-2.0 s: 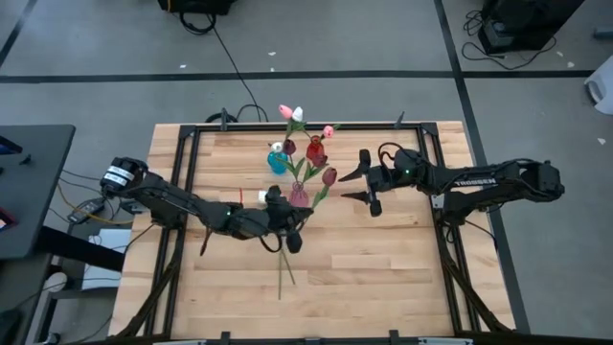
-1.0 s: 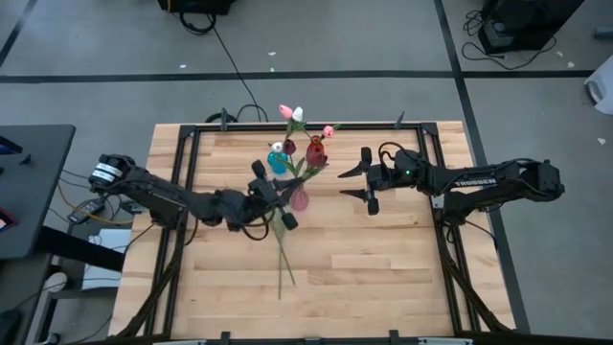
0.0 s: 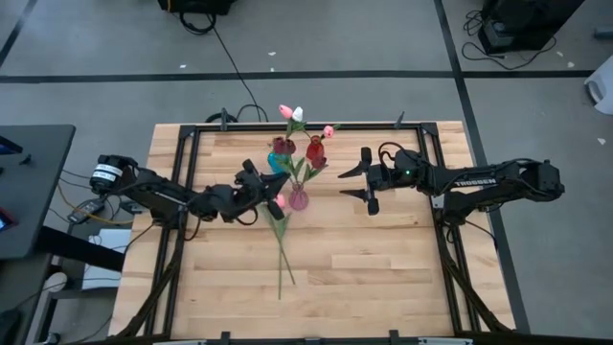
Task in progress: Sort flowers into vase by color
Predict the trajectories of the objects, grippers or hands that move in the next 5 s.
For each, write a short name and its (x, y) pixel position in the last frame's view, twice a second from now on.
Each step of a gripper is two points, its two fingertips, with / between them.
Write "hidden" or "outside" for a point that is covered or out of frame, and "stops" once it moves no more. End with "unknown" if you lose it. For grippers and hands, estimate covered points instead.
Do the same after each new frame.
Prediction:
dark red tulip: (286, 166) (288, 178) (288, 183) (286, 180) (286, 180) (286, 180) (294, 182) (318, 186) (331, 187) stops
dark red tulip: (294, 169) (294, 169) (294, 169) (294, 169) (294, 169) (294, 169) (298, 170) (313, 171) (327, 167) stops
dark red tulip: (309, 173) (309, 173) (309, 173) (309, 173) (309, 173) (309, 173) (314, 171) (332, 171) (346, 179) stops
pink glass vase: (299, 198) (299, 198) (299, 198) (299, 198) (299, 198) (299, 198) (304, 198) (320, 198) (330, 199) stops
pink tulip: (281, 240) (281, 240) (281, 240) (281, 240) (281, 240) (281, 240) (280, 240) (273, 232) (263, 213) (270, 198) (290, 200)
robot's left gripper: (290, 173)/(290, 174) (289, 177)/(293, 183) (286, 193)/(290, 199) (282, 231)/(286, 235) (282, 242)/(284, 243) (278, 237)/(285, 241) (279, 238)/(282, 240) (274, 234)/(274, 234) (263, 214)/(263, 214) (269, 204)/(269, 204) (287, 196)/(287, 196)
robot's right gripper: (340, 192)/(338, 177) (340, 192)/(338, 178) (339, 190)/(339, 176) (339, 190)/(339, 176) (339, 189)/(338, 175) (339, 189)/(338, 175) (339, 189)/(338, 174) (339, 189)/(338, 175) (339, 186)/(339, 172) (349, 180)/(350, 167) (355, 201)/(353, 190)

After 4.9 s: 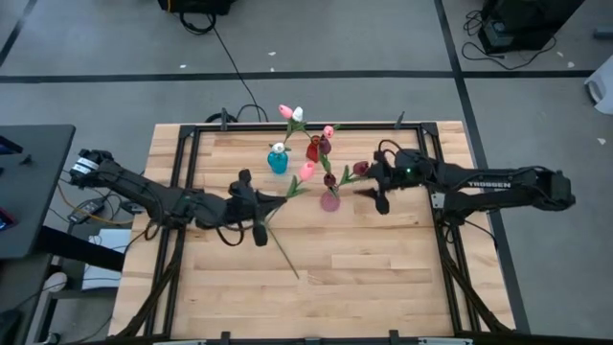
pink tulip: (285, 199) (309, 200) (328, 213) (332, 217) (337, 221) (368, 190) (375, 152) (358, 117) (342, 101) (330, 107) (326, 114)
robot's left gripper: (286, 199)/(286, 199) (304, 202)/(304, 202) (325, 217)/(325, 217) (332, 224)/(332, 224) (331, 224)/(332, 227) (316, 224)/(318, 231) (290, 205)/(292, 211) (271, 194)/(273, 199) stops
robot's right gripper: (353, 191)/(354, 179) (342, 221)/(340, 208) (333, 231)/(332, 217) (322, 231)/(322, 220) (323, 227)/(323, 226) (361, 199)/(361, 198) (367, 159)/(367, 158) (347, 125)/(347, 125) (327, 110)/(327, 110) (319, 119)/(319, 118) (316, 129)/(317, 124)

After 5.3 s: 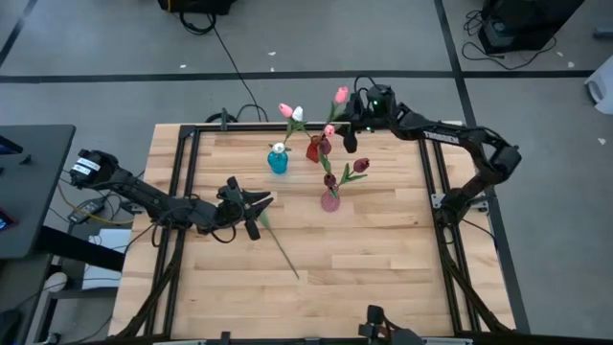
white tulip: (270, 231) (270, 231) (270, 231) (270, 231) (270, 231) (270, 231) (271, 230) (271, 230) (270, 228) (265, 214) (255, 181)
robot's left gripper: (271, 193)/(273, 198) (271, 195)/(274, 201) (264, 220)/(266, 223) (269, 216)/(271, 219) (275, 231)/(277, 232) (270, 235)/(276, 236) (269, 230)/(276, 230) (269, 230)/(269, 230) (262, 242)/(262, 242) (266, 215)/(266, 215) (244, 195)/(244, 195)
robot's right gripper: (325, 130)/(327, 121) (343, 128)/(346, 120) (358, 142)/(362, 134) (354, 158)/(357, 150) stops

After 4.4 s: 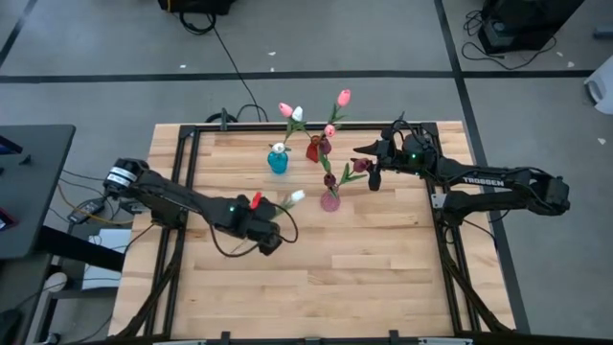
white tulip: (268, 222) (257, 190) (250, 154) (270, 119) (278, 118) (271, 133) (265, 150) stops
robot's left gripper: (266, 224)/(266, 224) (248, 200)/(248, 200) (249, 162)/(249, 162) (264, 118)/(264, 118) (280, 122)/(280, 123) (271, 135)/(271, 135) (271, 147)/(276, 154) (262, 153)/(267, 162) (254, 164)/(257, 173) (245, 179)/(248, 190) (241, 192)/(243, 204)
robot's right gripper: (351, 159)/(353, 151) (351, 160)/(353, 152) (349, 162)/(352, 153) (349, 160)/(352, 152) (350, 161)/(353, 152) (350, 160)/(353, 152) (350, 162)/(353, 153) (365, 162)/(368, 153) (374, 167)/(375, 158) (389, 165)/(390, 156) (393, 167)/(394, 158)

